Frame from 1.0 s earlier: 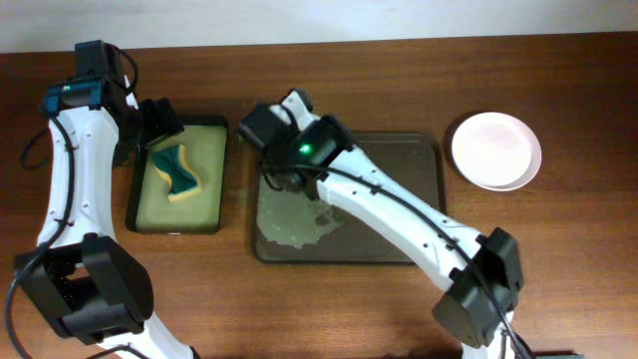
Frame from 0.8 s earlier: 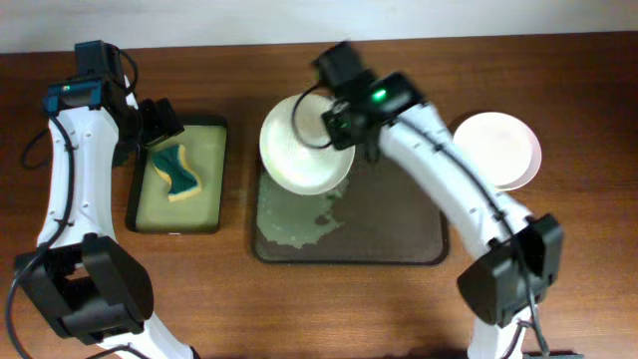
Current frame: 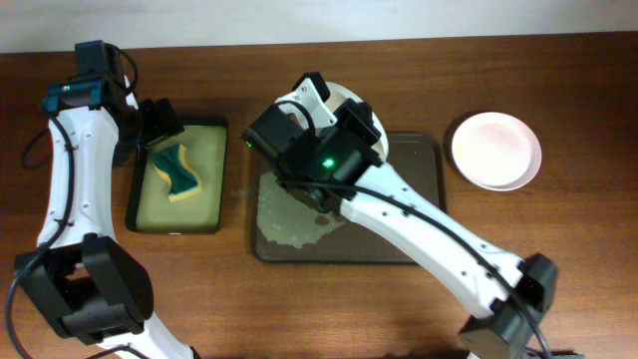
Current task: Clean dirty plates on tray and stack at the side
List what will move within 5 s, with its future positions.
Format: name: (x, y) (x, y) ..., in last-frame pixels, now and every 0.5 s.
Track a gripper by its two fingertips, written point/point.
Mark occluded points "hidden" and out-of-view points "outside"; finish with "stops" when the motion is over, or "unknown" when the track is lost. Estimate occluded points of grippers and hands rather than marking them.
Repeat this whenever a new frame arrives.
white plate: (336, 132) (429, 125) (509, 131) (494, 148) stops
robot's left gripper: (131, 153)/(176, 129) (131, 153)/(176, 129) (131, 153)/(176, 129) (131, 153)/(176, 129) (131, 153)/(176, 129) (130, 153)/(175, 129) (130, 153)/(175, 129) (130, 153)/(175, 129) (130, 153)/(175, 129) (146, 140)/(200, 135) (164, 212)/(220, 216)
robot's right gripper: (366, 107)/(366, 107) (490, 106)/(490, 106) (549, 155)/(553, 158) (529, 164)/(550, 182) (467, 195)/(512, 214) (435, 208)/(483, 195) (438, 217)/(490, 206) (442, 218)/(492, 214) stops

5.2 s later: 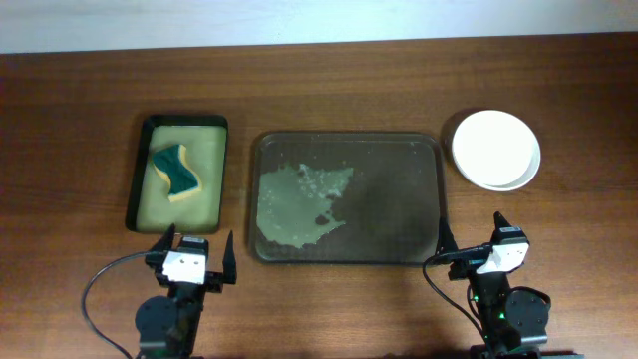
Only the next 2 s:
robot's left gripper: (175, 226)/(229, 232) (148, 233)/(201, 222) stops

